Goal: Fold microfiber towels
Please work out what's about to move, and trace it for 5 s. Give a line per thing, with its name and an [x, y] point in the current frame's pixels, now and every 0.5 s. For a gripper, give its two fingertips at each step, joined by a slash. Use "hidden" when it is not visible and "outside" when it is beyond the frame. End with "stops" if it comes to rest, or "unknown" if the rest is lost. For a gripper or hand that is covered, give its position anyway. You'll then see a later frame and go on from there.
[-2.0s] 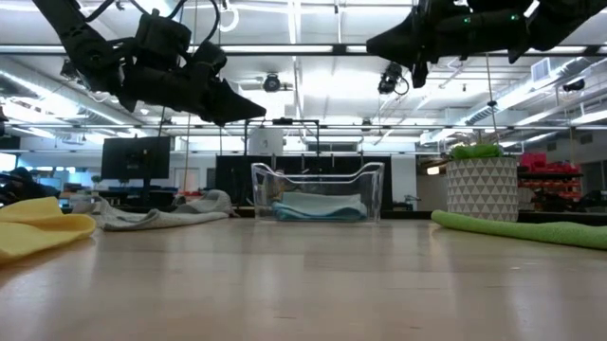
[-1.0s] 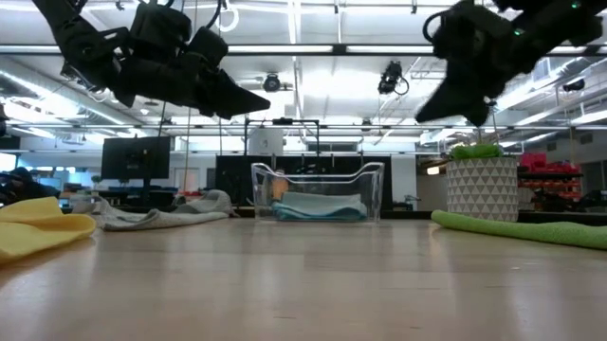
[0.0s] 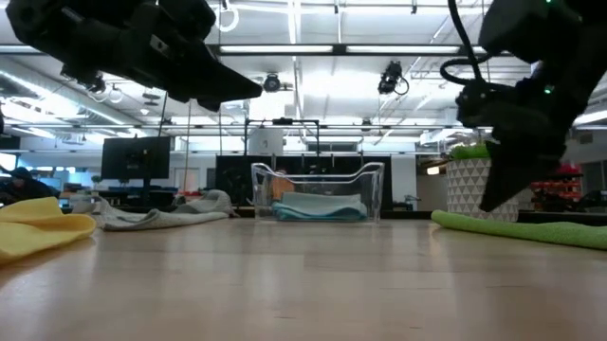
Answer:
green microfiber towel: [555, 232] [546, 233] [538, 234] [533, 234] [533, 234] [533, 234] [523, 235] [510, 236] [504, 236] stops
robot's left gripper: [261, 91]/[260, 91] [250, 96]/[250, 96] [251, 120]/[251, 120] [275, 114]/[275, 114] [300, 134]/[299, 134] [288, 124]/[288, 124] [286, 122]/[285, 122] [293, 129]/[293, 129] [299, 158]/[299, 158] [294, 170]/[294, 170] [292, 173]/[292, 173]
robot's right gripper: [486, 211]/[486, 211] [497, 177]/[497, 177] [521, 228]/[521, 228] [524, 192]/[524, 192] [546, 231]/[546, 231] [572, 179]/[573, 179] [591, 243]/[591, 243] [552, 190]/[552, 190] [519, 233]/[520, 233] [541, 173]/[542, 174] [562, 214]/[581, 220]

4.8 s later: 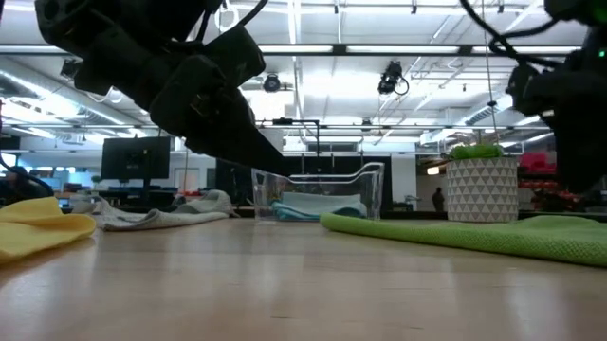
green microfiber towel: [501, 236] [501, 236] [504, 230] [500, 233] [499, 234] [499, 234] [499, 234] [497, 220] [476, 210] [452, 222] [439, 250]
robot's left gripper: [292, 173]/[292, 173] [291, 175]/[291, 174] [291, 175]/[291, 175] [291, 175]/[291, 175] [290, 175]/[290, 175] [290, 175]/[290, 175] [290, 175]/[290, 175] [291, 175]/[290, 175] [296, 165]/[296, 165] [287, 103]/[287, 103] [262, 100]/[262, 99]
robot's right gripper: [567, 190]/[581, 194] [566, 229]/[582, 233] [550, 206]/[555, 208] [530, 194]/[543, 200] [518, 207]/[530, 209] [518, 210]/[525, 212] [530, 223]/[536, 223] [496, 177]/[498, 178] [442, 149]/[444, 151] [357, 60]/[358, 66] outside/[343, 34]

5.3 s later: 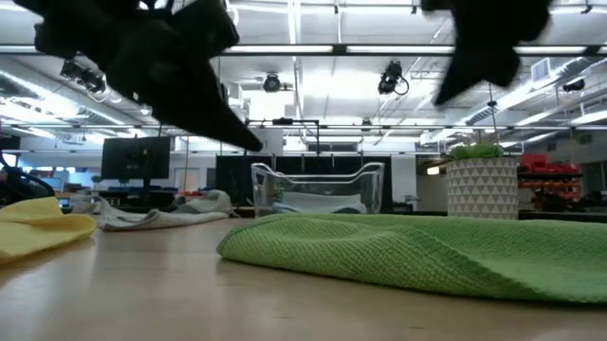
green microfiber towel: [436, 254] [438, 253] [441, 249] [444, 245] [444, 245] [444, 245] [444, 245] [441, 244] [425, 234] [417, 231] [417, 234]
robot's left gripper: [261, 150]/[260, 150] [270, 217]/[270, 217] [275, 208]/[275, 208] [274, 149]/[271, 145] [273, 203]/[262, 188] [276, 220]/[265, 206] [310, 239]/[295, 227] [305, 221]/[302, 219] [298, 168]/[297, 167] [280, 174]/[279, 174] [273, 173]/[272, 173]
robot's right gripper: [437, 108]/[438, 109] [520, 239]/[520, 239] [515, 233]/[515, 233] [506, 227]/[506, 227] [494, 223]/[494, 223] [491, 222]/[491, 222] [489, 221]/[489, 221] [485, 214]/[485, 214] [585, 106]/[572, 114] outside outside

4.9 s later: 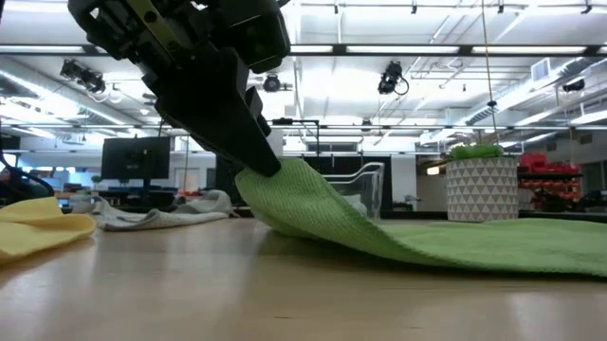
green microfiber towel: [417, 234] [417, 234] [412, 227] [411, 179] [404, 128] [355, 137] [345, 128] [351, 128] [358, 132] [363, 139] [346, 177]
robot's left gripper: [275, 173]/[274, 172] [273, 173]/[273, 173] [272, 173]/[272, 172] [227, 68]/[227, 67] [232, 28]/[232, 28] [233, 52]/[233, 52] [241, 50]/[241, 50] [238, 25]/[238, 25] outside [219, 66]/[219, 66] [214, 126]/[214, 126]
robot's right gripper: outside outside outside outside outside [465, 55]/[465, 54] [469, 44]/[470, 44] [478, 50]/[478, 50] outside [523, 40]/[523, 41] [495, 119]/[495, 119]

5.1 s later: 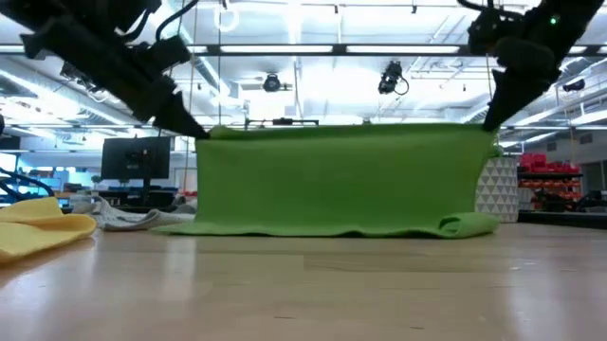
green microfiber towel: [341, 187] [340, 192] [341, 186] [332, 201] [321, 225] [321, 225] [321, 225] [321, 225] [321, 225] [321, 225] [327, 226]
robot's left gripper: [207, 138]/[207, 138] [195, 138]/[195, 138] [177, 105]/[177, 105] [204, 130]/[205, 131] [207, 133]/[205, 130] [207, 192]/[207, 192] [200, 225]/[200, 226] [224, 185]/[224, 185] [268, 219]/[268, 219] [270, 232]/[270, 232] [270, 233]/[270, 233]
robot's right gripper: [488, 131]/[488, 131] [497, 142]/[497, 142] [540, 112]/[540, 113] [463, 135]/[463, 135] [454, 135]/[457, 139] [462, 211]/[462, 210] [498, 234]/[498, 234] [524, 172]/[522, 178] [445, 193]/[451, 203] [455, 215]/[459, 228] [493, 182]/[488, 190]

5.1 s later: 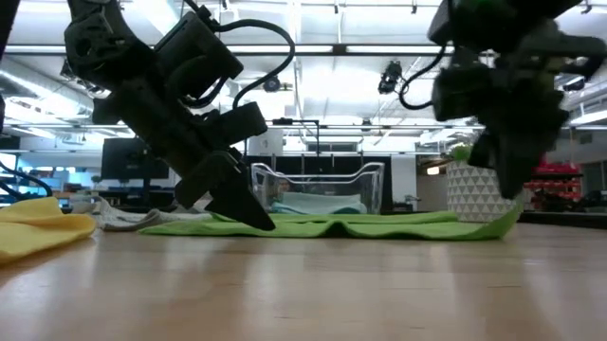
green microfiber towel: [329, 226] [329, 226] [329, 226] [328, 226] [328, 225] [318, 215] [303, 200] [304, 196] [313, 185] [328, 152] [322, 152]
robot's left gripper: [269, 233]/[269, 233] [256, 157]/[255, 157] [215, 186]/[210, 192] [210, 202]/[200, 213] [211, 209]/[210, 210] [232, 153]/[232, 153] [246, 106]/[246, 106] [247, 103]/[247, 103] [243, 98]/[243, 98] [230, 42]/[230, 42] [197, 54]/[197, 54]
robot's right gripper: [512, 192]/[508, 197] [512, 146]/[503, 159] [447, 156]/[448, 159] [444, 154]/[446, 157] [444, 154]/[444, 157] [441, 186]/[439, 176] [438, 207]/[431, 189] [434, 213]/[432, 205] [438, 182]/[438, 181] [429, 77]/[430, 77] [457, 82]/[457, 82]

